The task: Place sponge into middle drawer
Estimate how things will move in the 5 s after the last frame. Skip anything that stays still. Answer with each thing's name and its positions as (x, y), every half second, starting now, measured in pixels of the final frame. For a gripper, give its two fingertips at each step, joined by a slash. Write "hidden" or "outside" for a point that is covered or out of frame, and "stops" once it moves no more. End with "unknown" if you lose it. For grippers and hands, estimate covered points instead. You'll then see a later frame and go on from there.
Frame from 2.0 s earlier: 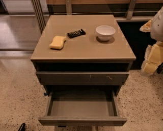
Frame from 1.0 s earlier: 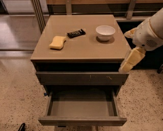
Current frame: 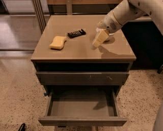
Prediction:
robot gripper: (93, 48)/(97, 26) (90, 49)/(95, 26) (88, 49)/(94, 27) (80, 47)/(86, 25) (74, 45)/(80, 24) (69, 46)/(74, 26) (63, 47)/(69, 28) (61, 47)/(67, 29) (58, 48)/(65, 30) (56, 53)/(63, 34) (55, 52)/(61, 37)

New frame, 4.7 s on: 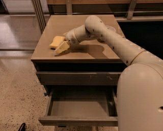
yellow sponge: (58, 42) (56, 43) (54, 44) (54, 44) (59, 42) (67, 41) (75, 45) (74, 45) (77, 54) (81, 67) (87, 75)
robot gripper: (56, 54)/(63, 35) (55, 51)/(60, 38) (54, 51)/(58, 40) (54, 50)/(58, 40) (59, 49)/(63, 36) (67, 50)/(71, 34) (75, 55)/(80, 38) (73, 54)/(79, 38) (74, 64)/(82, 48) (77, 76)/(87, 62) (80, 83)/(92, 72)

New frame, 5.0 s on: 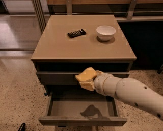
yellow sponge: (87, 75) (86, 75) (88, 81) (90, 91) (93, 101) (92, 103) (90, 104) (89, 105) (89, 105) (89, 106) (88, 110)
robot gripper: (80, 83)/(92, 72) (80, 83)/(91, 71) (81, 88)/(93, 78) (84, 97)/(95, 89) (86, 106)/(98, 100) (85, 107)/(97, 102) (84, 109)/(95, 104) (84, 110)/(94, 105) (84, 110)/(94, 105) (83, 110)/(95, 105) (80, 111)/(98, 105)

